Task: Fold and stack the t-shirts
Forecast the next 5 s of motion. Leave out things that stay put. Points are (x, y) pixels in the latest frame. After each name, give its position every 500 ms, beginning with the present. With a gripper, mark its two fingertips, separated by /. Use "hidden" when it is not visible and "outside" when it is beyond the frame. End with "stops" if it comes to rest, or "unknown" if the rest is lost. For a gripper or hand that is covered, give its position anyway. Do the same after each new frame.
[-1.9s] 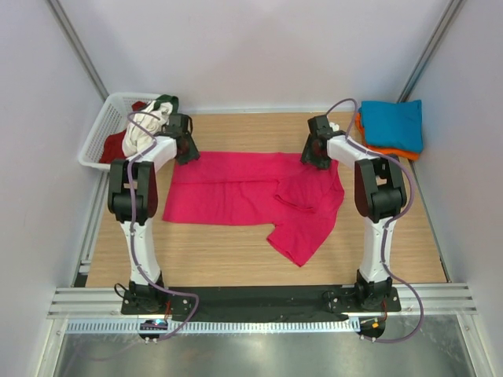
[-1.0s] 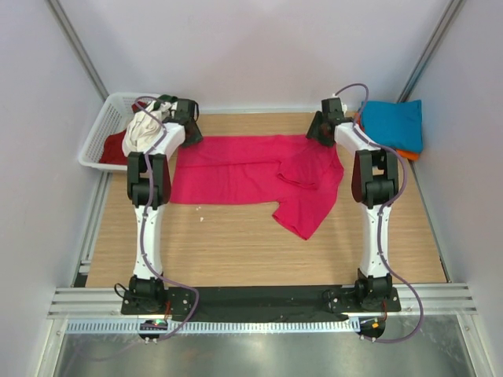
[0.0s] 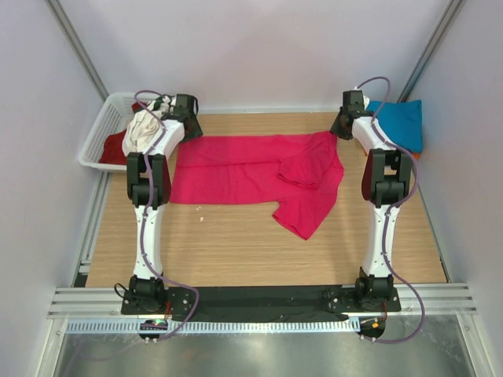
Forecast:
robot's left gripper: (188, 141)/(197, 137) (187, 144)/(196, 141) (186, 144)/(196, 140) (189, 138)/(205, 134) (187, 140)/(203, 135) (184, 159)/(198, 153) (181, 166)/(195, 161) (171, 169)/(188, 160) (165, 202)/(177, 191) (167, 200)/(178, 190) (168, 198)/(178, 189)
robot's right gripper: (333, 134)/(339, 136) (336, 141)/(336, 141) (341, 143)/(342, 144) (330, 133)/(339, 137) (322, 156)/(327, 158) (322, 163)/(327, 165) (321, 158)/(326, 160) (319, 157)/(340, 168) (309, 217)/(329, 232) (311, 224)/(327, 233) (327, 208)/(338, 214)

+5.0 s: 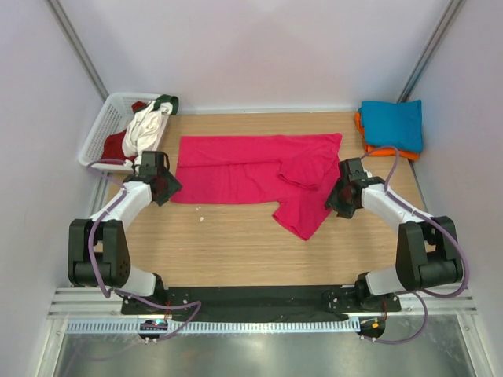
pink t-shirt: (266, 175) (266, 175) (266, 175) (266, 175) (266, 175) (266, 175) (266, 175) (266, 175) (265, 175) (264, 172) (260, 159)
robot's left gripper: (168, 198)/(178, 189) (170, 204)/(179, 196) (171, 203)/(179, 197) (171, 203)/(179, 198) (171, 197)/(179, 190) (172, 198)/(177, 194) (171, 199)/(174, 196) (168, 202)/(177, 194) (173, 199)/(173, 199) (166, 193)/(166, 193) (162, 177)/(162, 176)
robot's right gripper: (327, 208)/(337, 214) (325, 210)/(333, 214) (327, 208)/(330, 209) (328, 208)/(329, 209) (328, 209)/(329, 209) (328, 207)/(328, 207) (329, 208)/(329, 208) (329, 208)/(329, 208) (329, 206)/(329, 206) (330, 190)/(330, 190) (332, 162)/(332, 162)

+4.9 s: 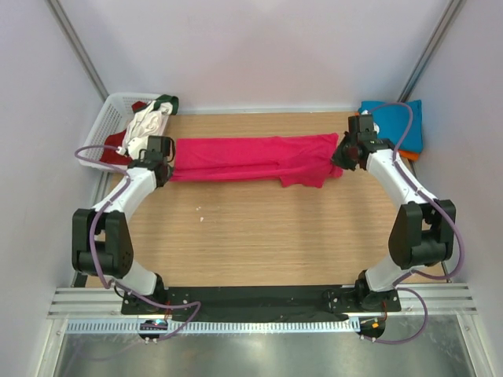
pink t-shirt: (260, 159) (259, 159) (259, 158) (259, 156) (259, 156) (259, 156) (259, 158) (260, 165) (262, 172) (265, 180) (265, 180)
robot's left gripper: (162, 177)/(162, 177) (165, 166)/(165, 166) (167, 160)/(167, 160) (170, 157)/(170, 157) (165, 161)/(178, 151) (186, 142)/(208, 132) (200, 159)/(221, 152) (200, 168)/(220, 161) (197, 191)/(219, 186) (218, 171)/(241, 164) (262, 183)/(283, 174)
robot's right gripper: (333, 163)/(333, 163) (331, 153)/(331, 153) (327, 150)/(327, 150) (328, 147)/(328, 147) (323, 146)/(331, 149) (315, 129)/(334, 139) (300, 146)/(318, 156) (302, 152)/(320, 161) (309, 172)/(329, 180) (323, 168)/(342, 179) (324, 193)/(340, 203)

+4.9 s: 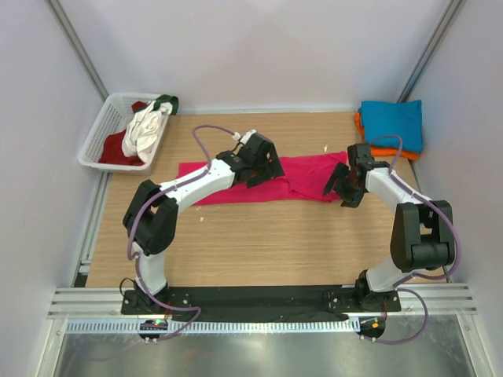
robot's left gripper: (261, 181)/(281, 173) (256, 181)/(276, 172) (252, 180)/(272, 171) (247, 177)/(267, 170) (247, 174)/(267, 167) (258, 172)/(278, 164) (291, 172)/(307, 160) (294, 176)/(304, 166) (298, 179)/(305, 171) (300, 176)/(300, 175) (290, 159)/(290, 158)
robot's right gripper: (324, 194)/(341, 204) (326, 195)/(330, 198) (328, 169)/(328, 169) (322, 162)/(323, 162) (322, 152)/(323, 152) (326, 167)/(326, 167) (328, 157)/(328, 158) (327, 156)/(327, 156) (327, 158)/(327, 158) (327, 157)/(327, 158) (327, 152)/(327, 152)

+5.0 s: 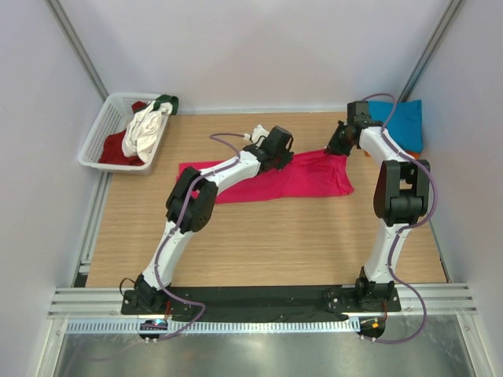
robot's left gripper: (290, 159)/(290, 158) (291, 154)/(291, 154) (289, 158)/(293, 153) (293, 162)/(297, 157) (291, 169)/(295, 164) (295, 166)/(299, 162) (299, 153)/(299, 153) (290, 155)/(291, 155) (287, 159)/(287, 159) (288, 170)/(288, 170) (271, 178)/(286, 168)
robot's right gripper: (327, 152)/(327, 152) (325, 144)/(325, 145) (324, 146)/(325, 146) (324, 146)/(324, 146) (324, 146)/(324, 146) (324, 146)/(324, 147) (324, 146)/(324, 146) (324, 143)/(324, 143) (324, 155)/(325, 155) (326, 175)/(326, 175) (327, 171)/(341, 178)

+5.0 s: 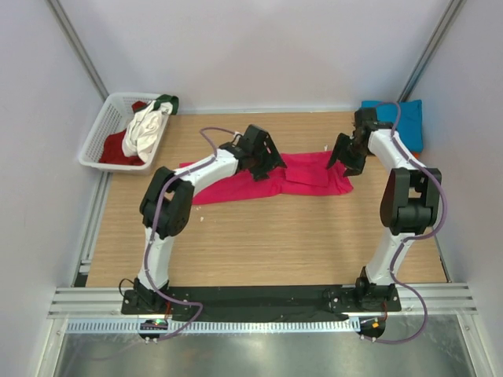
pink t-shirt: (266, 177) (266, 177) (266, 177) (266, 178) (266, 180) (266, 180) (266, 179) (266, 180) (265, 185) (259, 191) (256, 195)
robot's left gripper: (269, 176)/(285, 166) (216, 190)/(232, 181) (205, 196)/(218, 189) (193, 200)/(206, 193) (189, 193)/(206, 186) (200, 161)/(220, 166) (205, 179)/(223, 184) (214, 194)/(234, 196) (242, 243)/(265, 247) (255, 253)/(278, 261) (260, 252)/(284, 260)
robot's right gripper: (328, 169)/(343, 176) (334, 180)/(348, 186) (342, 185)/(349, 188) (349, 189)/(354, 191) (346, 166)/(361, 173) (322, 151)/(341, 169) (313, 160)/(329, 177) (310, 150)/(327, 167) (280, 127)/(299, 137) (246, 128)/(265, 134) (233, 133)/(253, 136)

